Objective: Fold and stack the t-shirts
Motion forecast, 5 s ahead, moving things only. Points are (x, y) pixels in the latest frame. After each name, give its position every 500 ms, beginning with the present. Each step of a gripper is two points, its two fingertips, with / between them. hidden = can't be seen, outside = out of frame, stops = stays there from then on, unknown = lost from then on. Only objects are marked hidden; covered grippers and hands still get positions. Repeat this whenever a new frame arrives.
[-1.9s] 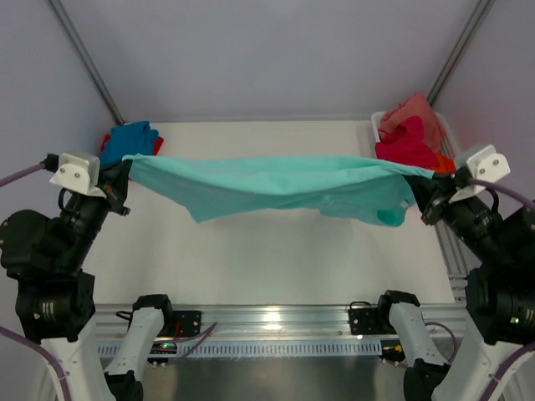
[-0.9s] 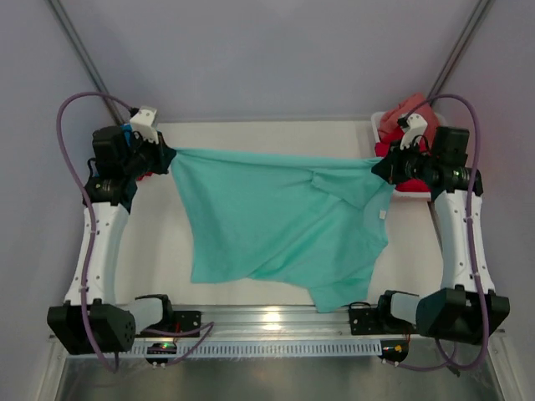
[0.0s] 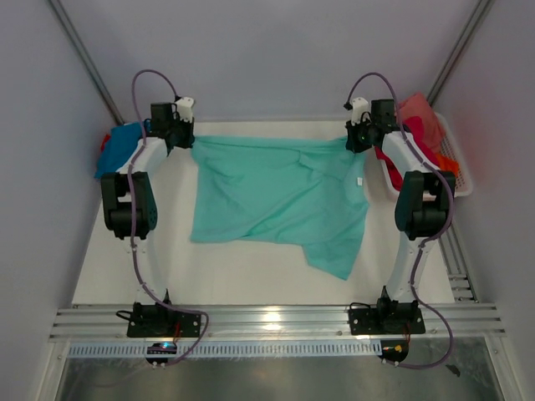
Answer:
teal t-shirt: (286, 195) (297, 185) stops
robot's left gripper: (193, 140)/(193, 140) (196, 143)/(215, 150) (188, 129)/(212, 137) (197, 153)/(221, 161) (211, 190)/(231, 199) (207, 200)/(227, 209) (213, 205)/(230, 212) (205, 221)/(224, 227) (208, 220)/(226, 226) (214, 224)/(222, 226) (218, 224)/(218, 224)
robot's right gripper: (348, 147)/(348, 147) (348, 135)/(363, 129) (337, 128)/(362, 117) (334, 197)/(353, 178) (339, 214)/(356, 195) (337, 215)/(353, 197) (336, 212)/(353, 195) (338, 218)/(355, 201) (338, 217)/(355, 200) (342, 216)/(360, 199) (345, 221)/(363, 205)

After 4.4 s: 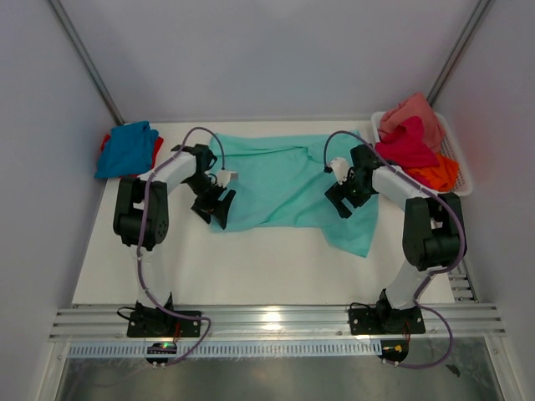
teal t-shirt: (297, 185) (297, 185) (293, 184) (290, 183) (290, 183) (290, 183) (290, 183) (288, 191) (284, 207) (283, 211) (283, 212)
robot's left gripper: (211, 223)/(225, 227) (218, 225)/(218, 225) (208, 199)/(208, 199) (192, 191)/(211, 195) (190, 178)/(211, 182) (200, 177)/(222, 184) (196, 182)/(217, 191) (192, 191)/(214, 202) (184, 211)/(207, 221) (179, 222)/(203, 233) (192, 165)/(217, 175)
robot's right gripper: (341, 216)/(359, 199) (343, 219)/(361, 203) (352, 230)/(371, 213) (354, 232)/(373, 215) (339, 178)/(360, 162) (336, 193)/(355, 179) (338, 199)/(358, 184) (342, 206)/(362, 191) (347, 225)/(368, 210) (344, 240)/(364, 225) (335, 179)/(357, 162)

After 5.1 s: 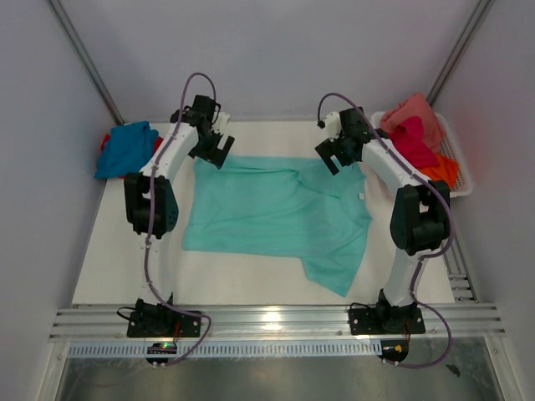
robot's left gripper: (196, 158)/(220, 168) (194, 155)/(217, 163) (178, 152)/(202, 157) (173, 152)/(198, 157) stops
robot's right gripper: (332, 169)/(354, 153) (329, 181)/(348, 165) (328, 190)/(347, 175) (314, 189)/(328, 169) (292, 171)/(306, 153) (301, 183)/(318, 167) (301, 182)/(315, 168) (291, 189)/(303, 177) (295, 192)/(306, 180) (295, 189)/(306, 178) (295, 186)/(304, 177)

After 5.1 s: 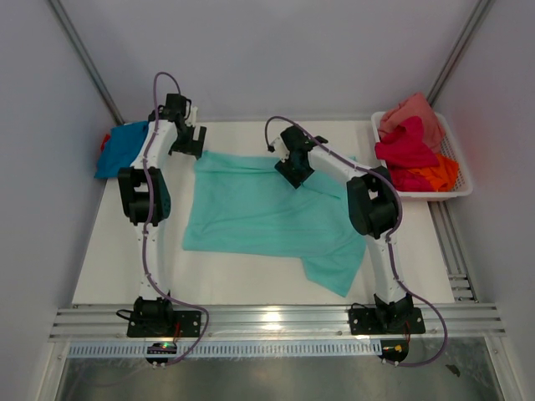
teal t-shirt: (283, 212) (283, 212) (283, 212) (283, 213) (283, 213) (283, 213) (285, 207) (290, 192) stops
robot's left gripper: (173, 154)/(198, 158) (174, 156)/(199, 160) (169, 143)/(194, 146) (189, 154)/(210, 154) (192, 156)/(212, 155) (192, 155)/(212, 154) (189, 165)/(209, 165) (186, 161)/(207, 162) (191, 161)/(212, 163) (208, 168)/(228, 175) (204, 183)/(224, 189)
robot's right gripper: (295, 186)/(304, 177) (301, 180)/(301, 180) (305, 174)/(305, 174) (307, 171)/(307, 171) (314, 175)/(314, 175) (317, 171)/(317, 170) (312, 123)/(312, 123) (315, 118)/(315, 118) (318, 121)/(325, 102) (314, 137)/(333, 116) (345, 192)/(369, 179)

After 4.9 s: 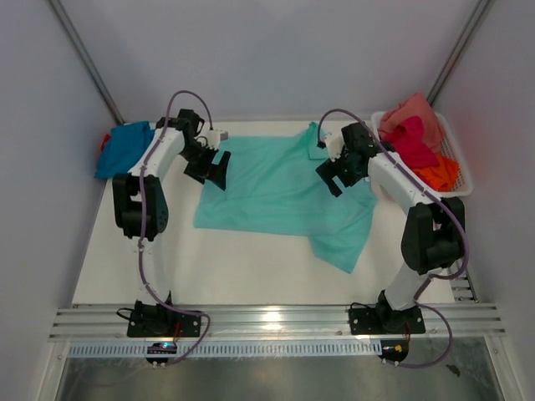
teal t-shirt: (291, 190) (291, 190) (291, 190) (291, 190) (291, 190) (289, 193) (286, 197) (283, 201) (283, 204) stops
robot's left gripper: (206, 183)/(225, 189) (199, 179)/(221, 185) (196, 178)/(218, 185) (209, 179)/(231, 191) (213, 184)/(234, 197) (209, 181)/(230, 195) (199, 184)/(220, 198) (190, 202)/(213, 214) (187, 214)/(210, 227) (199, 160)/(223, 172) (207, 156)/(230, 166)
robot's right gripper: (333, 192)/(354, 176) (357, 198)/(383, 189) (336, 193)/(358, 180) (319, 194)/(339, 179) (320, 197)/(340, 182) (325, 208)/(344, 192) (337, 220)/(356, 204) (344, 224)/(365, 207) (354, 246)/(375, 228) (335, 179)/(357, 162) (319, 181)/(338, 163)

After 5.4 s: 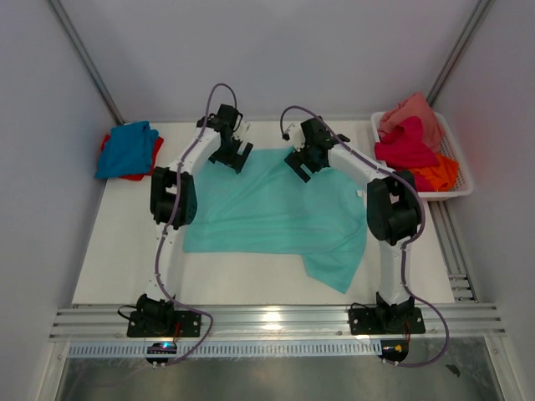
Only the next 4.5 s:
robot's left gripper: (216, 163)/(238, 172) (220, 170)/(241, 179) (221, 172)/(243, 180) (221, 173)/(243, 181) (222, 174)/(243, 182) (221, 174)/(243, 182) (221, 174)/(243, 182) (222, 174)/(243, 182) (220, 149)/(243, 158) (202, 152)/(226, 159)
robot's right gripper: (305, 176)/(323, 158) (304, 174)/(322, 156) (307, 166)/(307, 165) (310, 157)/(310, 157) (319, 126)/(319, 126) (339, 115)/(339, 115) (351, 126)/(351, 126) (342, 129)/(355, 112) (310, 142)/(331, 125) (318, 188)/(338, 177)

